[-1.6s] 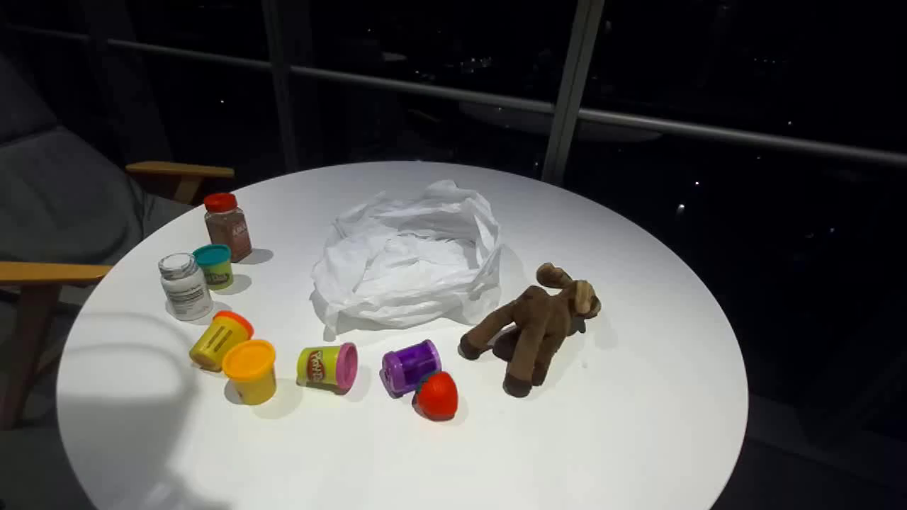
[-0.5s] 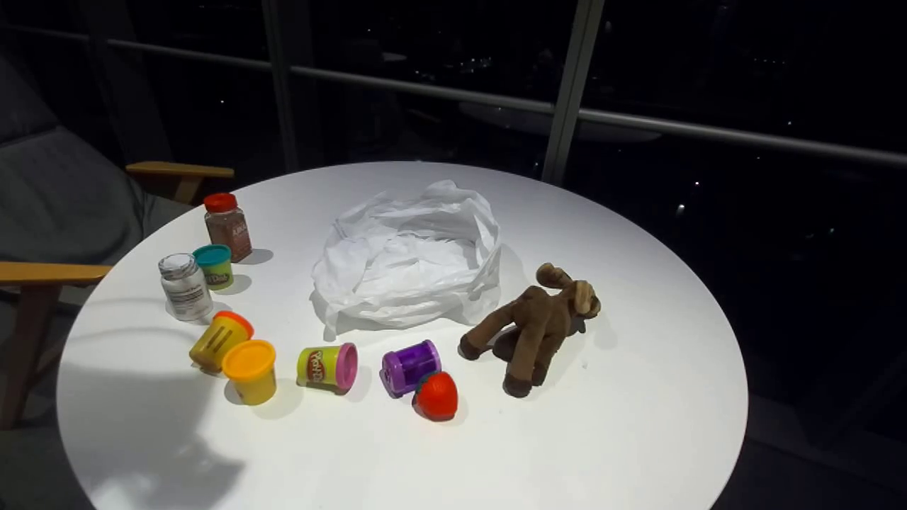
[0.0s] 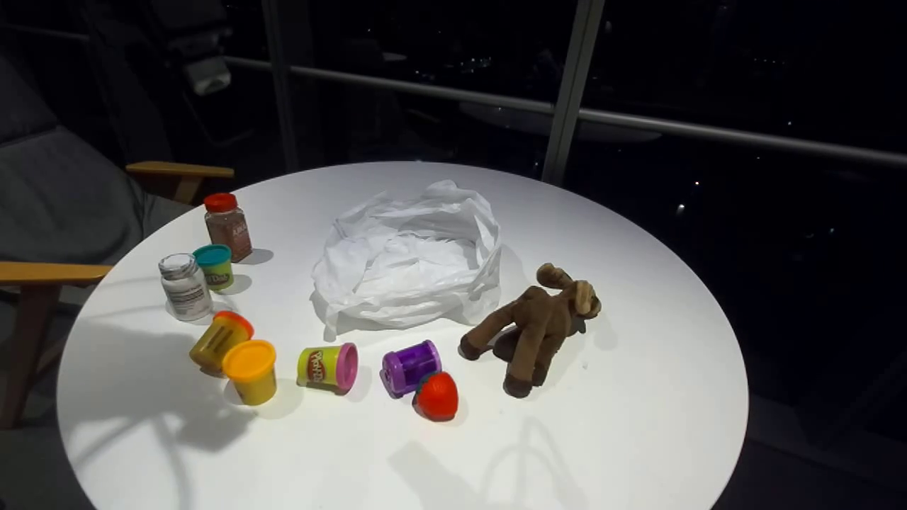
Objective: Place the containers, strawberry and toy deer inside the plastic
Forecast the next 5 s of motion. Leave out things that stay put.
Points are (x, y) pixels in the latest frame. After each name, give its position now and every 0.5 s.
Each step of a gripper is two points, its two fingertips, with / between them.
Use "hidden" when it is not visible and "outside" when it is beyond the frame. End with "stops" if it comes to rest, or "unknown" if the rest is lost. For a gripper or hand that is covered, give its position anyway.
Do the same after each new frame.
purple container: (411, 367) (411, 367) (411, 367) (411, 367) (411, 367) (411, 367) (412, 368) (413, 364) (419, 302) (425, 240) (427, 215)
gripper: (241, 132)/(190, 119) (306, 303)/(264, 258) (341, 409)/(304, 350) (401, 395)/(367, 342) (419, 386)/(389, 337) (430, 365)/(401, 320) (421, 370)/(393, 325) (424, 386)/(400, 344) (425, 376)/(412, 352) (458, 283)/(442, 265) (430, 217)/(415, 205)

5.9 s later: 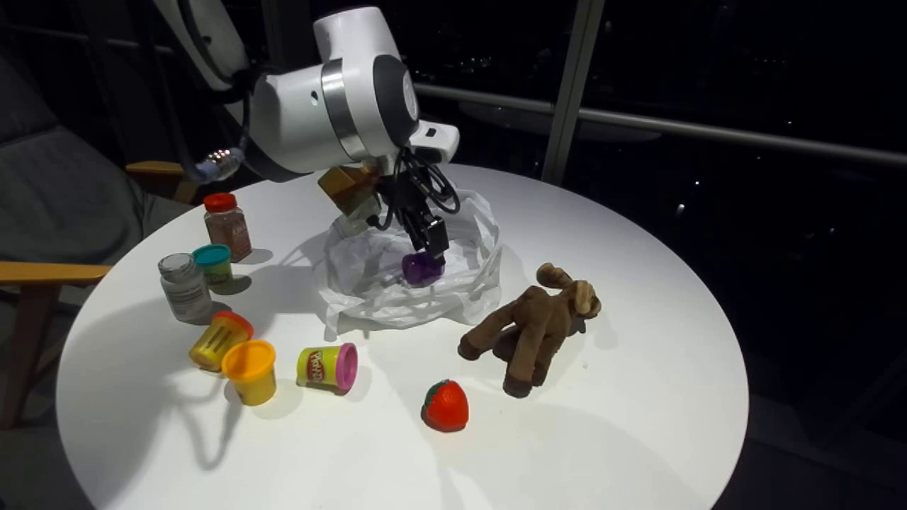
red toy strawberry: (445, 405) (445, 405) (445, 405) (445, 405) (445, 405) (447, 406) (449, 407) (453, 406) (441, 368) (390, 247) (384, 236)
gripper: (438, 265)/(421, 250) (456, 226)/(427, 201) (406, 291)/(377, 252) (364, 417)/(342, 341) (404, 443)/(377, 366) (428, 443)/(400, 371) (443, 440)/(419, 382) (454, 422)/(439, 389) (454, 390)/(439, 360) (394, 241)/(378, 225) (384, 248)/(367, 236)

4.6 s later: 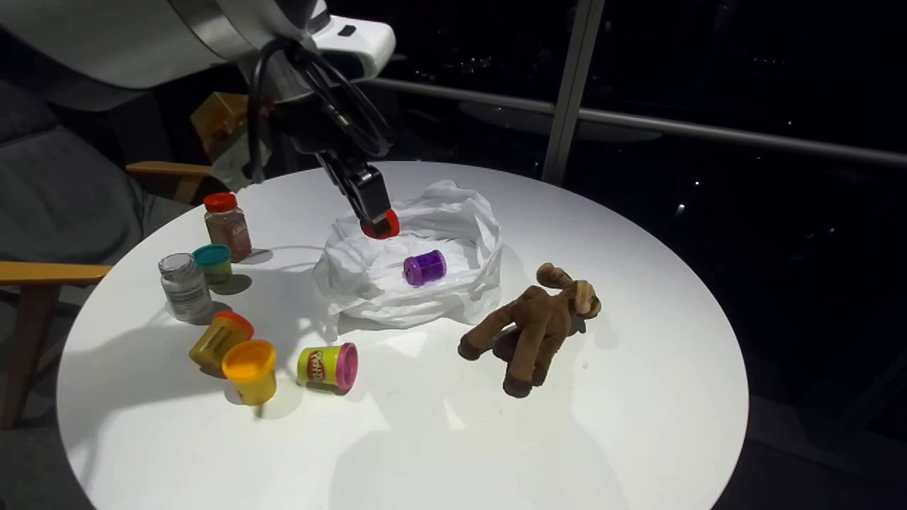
red toy strawberry: (380, 222) (390, 242) (421, 269) (428, 281) stops
Play-Doh tub with pink lid: (327, 367) (327, 367) (327, 367) (327, 367) (327, 367) (327, 367) (327, 367) (327, 367) (327, 367) (338, 366) (352, 355)
gripper: (382, 231)/(366, 216) (392, 257)/(374, 245) (425, 278)/(407, 267) (445, 241)/(409, 219) (356, 242)/(337, 214) (288, 295)/(303, 247) (296, 341)/(322, 282) (295, 382)/(322, 318) (320, 389)/(342, 326) (327, 397)/(343, 346) (358, 388)/(367, 354)

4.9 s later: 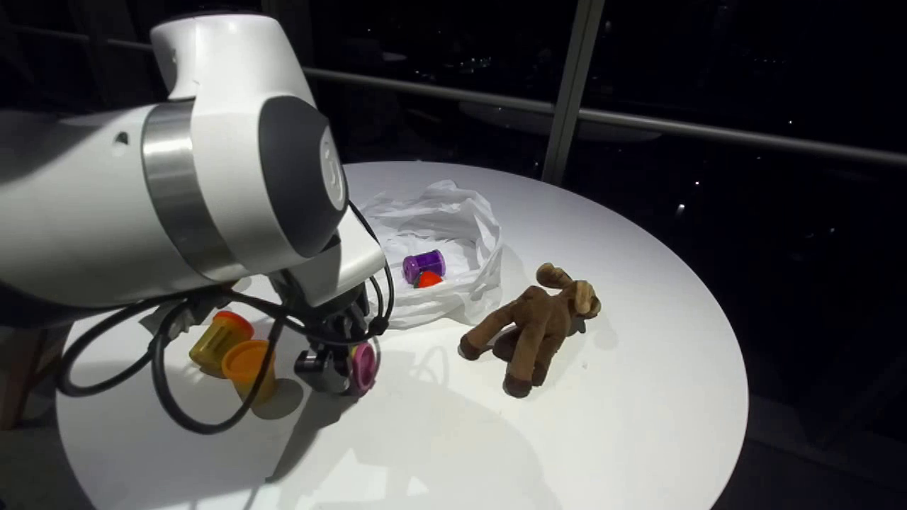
Play-Doh tub with pink lid: (347, 366) (384, 290) (417, 225) (416, 227) (412, 227) (406, 237) stops
gripper: (349, 391)/(359, 356) (440, 300)/(438, 272) (426, 236)/(418, 220) (431, 239)/(422, 226) (420, 234)/(413, 221) (413, 237)/(404, 217) (418, 209)/(406, 188) (392, 191)/(372, 168) (284, 238)/(262, 205) (215, 287)/(187, 251) (214, 279)/(176, 242)

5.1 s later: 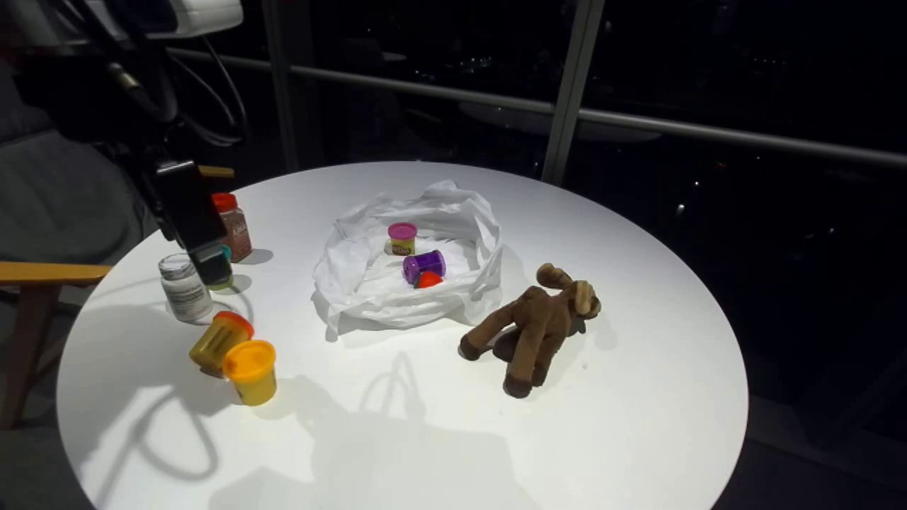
yellow tub with light orange lid: (251, 371) (251, 371) (251, 371) (251, 371) (252, 372) (260, 374) (266, 370) (304, 295) (356, 246) (386, 259) (402, 271)
gripper: (220, 274)/(181, 236) (223, 310)/(181, 271) (217, 358)/(174, 317) (236, 393)/(193, 348) (250, 398)/(207, 350) (267, 392)/(236, 359) (270, 380)/(245, 354) (301, 314)/(276, 295) (370, 235)/(344, 221) (391, 274)/(369, 259) (407, 277)/(386, 261)

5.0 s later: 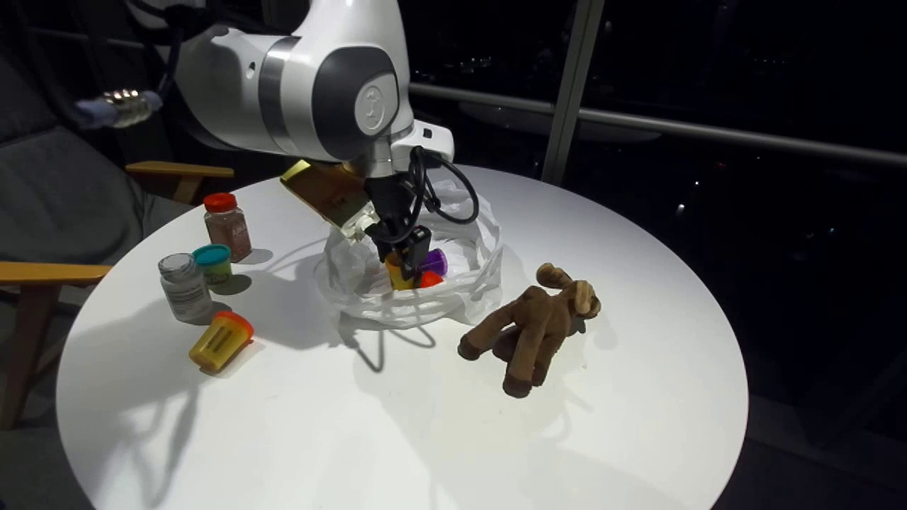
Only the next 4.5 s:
yellow tub with red-orange lid: (221, 341) (221, 341) (221, 341) (221, 341) (221, 341) (221, 341) (221, 341) (220, 342) (228, 339) (283, 281)
gripper: (407, 277)/(386, 261) (415, 269)/(379, 246) (362, 211)/(318, 191) (225, 248)/(166, 225) (198, 309)/(135, 285) (219, 322)/(153, 305) (218, 346)/(153, 330) (262, 336)/(202, 325) (253, 345)/(215, 338) (306, 289)/(275, 284)

